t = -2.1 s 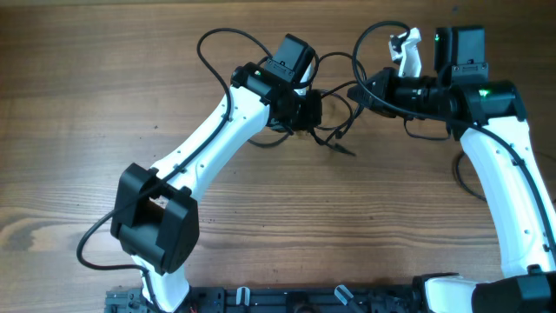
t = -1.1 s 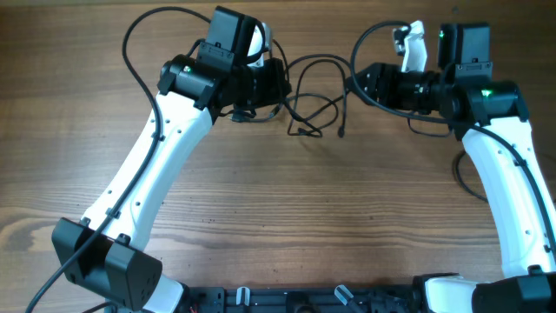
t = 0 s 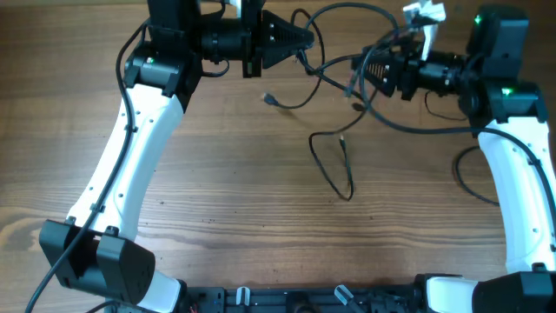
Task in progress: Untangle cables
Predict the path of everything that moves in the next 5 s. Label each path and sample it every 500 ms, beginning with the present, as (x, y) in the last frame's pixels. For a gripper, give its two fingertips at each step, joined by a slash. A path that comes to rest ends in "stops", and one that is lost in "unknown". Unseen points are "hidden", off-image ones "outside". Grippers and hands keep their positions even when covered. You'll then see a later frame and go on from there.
black USB cable: (344, 130) (364, 108) (384, 85) (508, 34) (524, 54) stops
long black USB cable: (326, 57) (267, 72) (208, 87) (208, 86) (216, 78) (272, 66) (328, 53) (339, 48) (346, 47) (376, 57) (416, 82)
robot's left gripper: (311, 41)/(311, 41) (250, 27)/(250, 27) (188, 76)/(188, 75) (187, 76)/(187, 75) (188, 72)/(188, 72) (271, 59)/(271, 59) (322, 38)/(323, 38) (331, 32)/(331, 32) (334, 31)/(334, 31) (277, 19)/(277, 19) (250, 39)/(250, 39)
robot's right gripper: (354, 64)/(363, 53) (399, 105)/(399, 105) (485, 6)/(486, 7) outside outside (540, 23)/outside (439, 43)/(471, 46) (378, 43)/(396, 47) (409, 45)/(409, 46) (486, 55)/(486, 55) (459, 49)/(459, 49)

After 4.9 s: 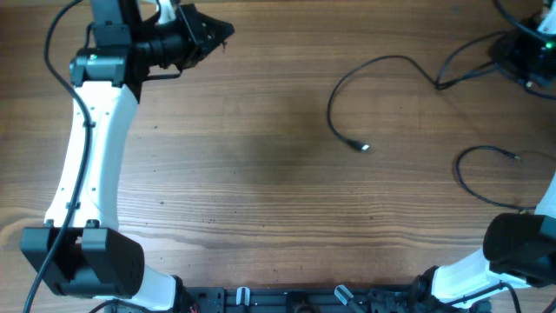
long black USB cable: (420, 82) (398, 85) (376, 88) (374, 90) (378, 90) (375, 87) (370, 83) (363, 70) (499, 80) (502, 68) (505, 90)
robot's left gripper: (235, 31)/(235, 31) (337, 84)/(339, 85) (388, 95)/(392, 100) (397, 77)/(402, 81) (407, 86)/(412, 90) (402, 90)/(402, 90) (341, 50)/(341, 50) (236, 55)/(244, 48) (230, 62)/(241, 56) (243, 67)/(260, 62) (239, 67)/(260, 62)
robot's right gripper: (485, 50)/(486, 50) (427, 49)/(428, 49) (402, 54)/(403, 54) (402, 60)/(402, 60) (400, 60)/(400, 61) (402, 62)/(402, 62) (433, 71)/(434, 71) (422, 46)/(422, 46) outside outside (535, 43)/(543, 50)

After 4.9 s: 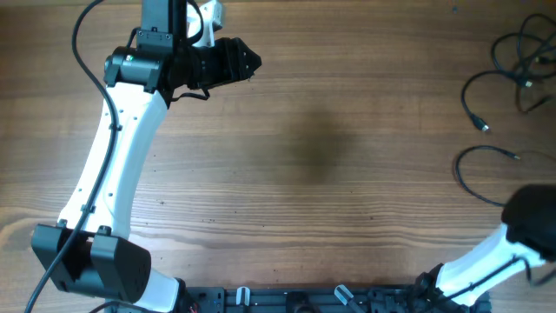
long black USB cable: (513, 83) (476, 115) stops
robot's left gripper: (239, 67)/(260, 62) (232, 69)/(268, 60) (232, 69)/(268, 60) (232, 70)/(268, 60) (232, 70)/(268, 60) (232, 70)/(268, 60) (232, 70)/(268, 60) (232, 70)/(268, 60) (213, 79)/(254, 70) (165, 104)/(211, 107) (157, 151)/(201, 155)
robot's right gripper: outside (503, 43)/(531, 75) (496, 35)/(554, 48) (485, 40)/(545, 50) (446, 118)/(511, 105) (391, 145)/(446, 117) (377, 174)/(426, 149) (366, 179)/(407, 158) stops

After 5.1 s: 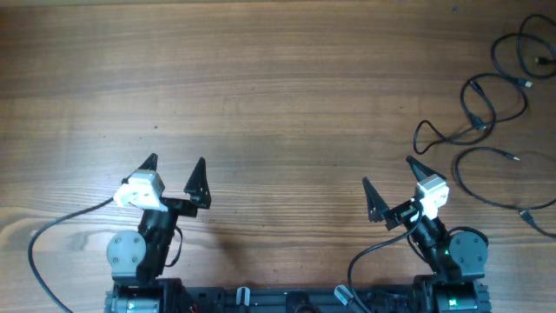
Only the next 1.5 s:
robot's left gripper: (156, 154)/(200, 157) (160, 165)/(203, 167) stops

